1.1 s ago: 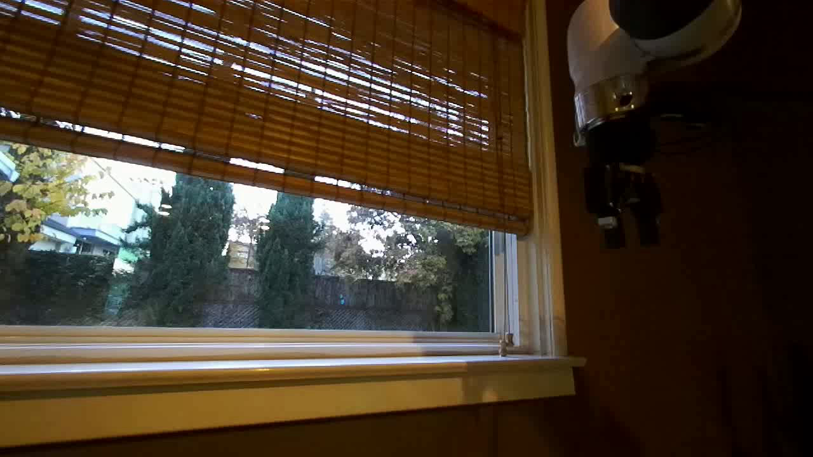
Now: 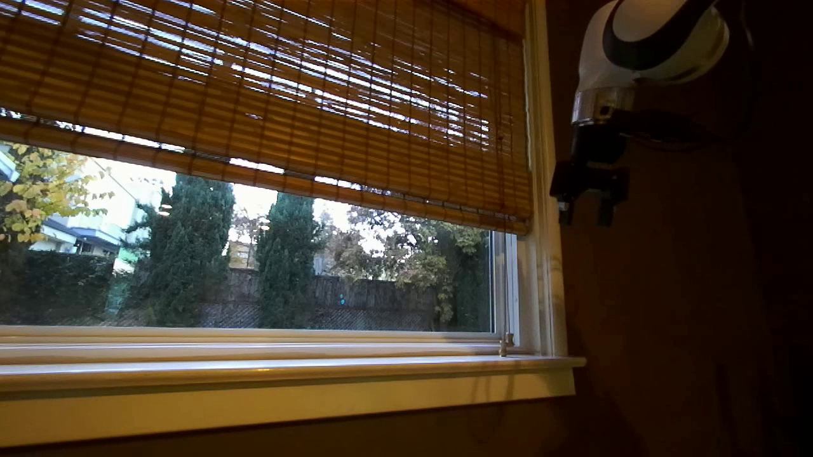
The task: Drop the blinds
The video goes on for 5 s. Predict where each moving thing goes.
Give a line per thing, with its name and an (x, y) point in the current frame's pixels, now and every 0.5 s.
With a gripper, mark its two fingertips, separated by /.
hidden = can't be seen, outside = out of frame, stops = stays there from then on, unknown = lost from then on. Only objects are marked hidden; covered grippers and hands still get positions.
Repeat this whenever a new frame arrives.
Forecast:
pull cord with wooden tassels: (506, 341) (506, 341) (506, 341) (506, 341) (506, 341) (505, 341) (504, 341) (504, 341) (494, 337) (458, 322) (421, 306)
gripper: (604, 225)/(567, 225) (578, 255)/(546, 254) (566, 260)/(534, 258) (533, 283)/(503, 281) (512, 290)/(493, 289) (500, 292)/(491, 292) (499, 297)/(493, 297) (509, 300)/(489, 299) (502, 302)/(496, 302) (499, 302)/(498, 302) (436, 270)/(435, 270)

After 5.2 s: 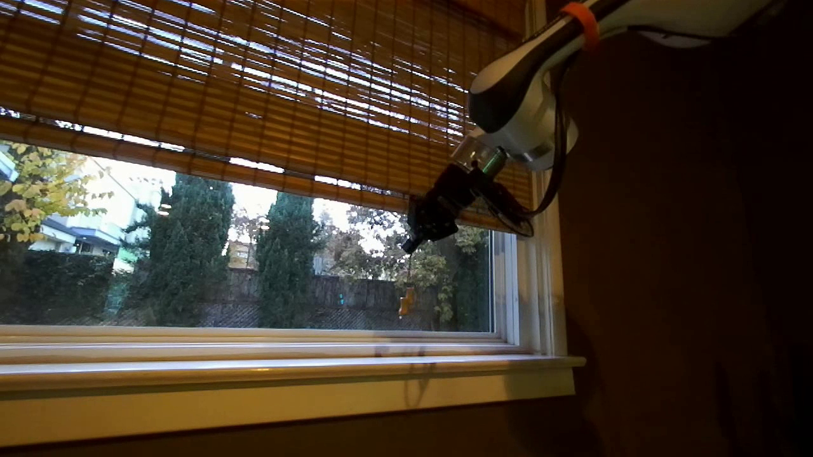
bamboo blind: (287, 99) (287, 99) (287, 98) (287, 92) (284, 104) (275, 134) (269, 159) (268, 170) (267, 182) stops
pull cord with wooden tassels: (406, 300) (376, 294) (348, 291) (336, 296) (306, 235) (332, 176) (369, 147) (402, 156) (436, 165) (469, 188) (499, 194)
gripper: (408, 252)/(407, 252) (367, 238)/(367, 237) (347, 236)/(346, 235) (333, 242)/(332, 241) (303, 181)/(302, 180) (339, 124)/(338, 123) (377, 83)/(377, 82) (417, 74)/(416, 73) (440, 119)/(432, 110) (486, 182)/(464, 171) (556, 201)/(529, 193)

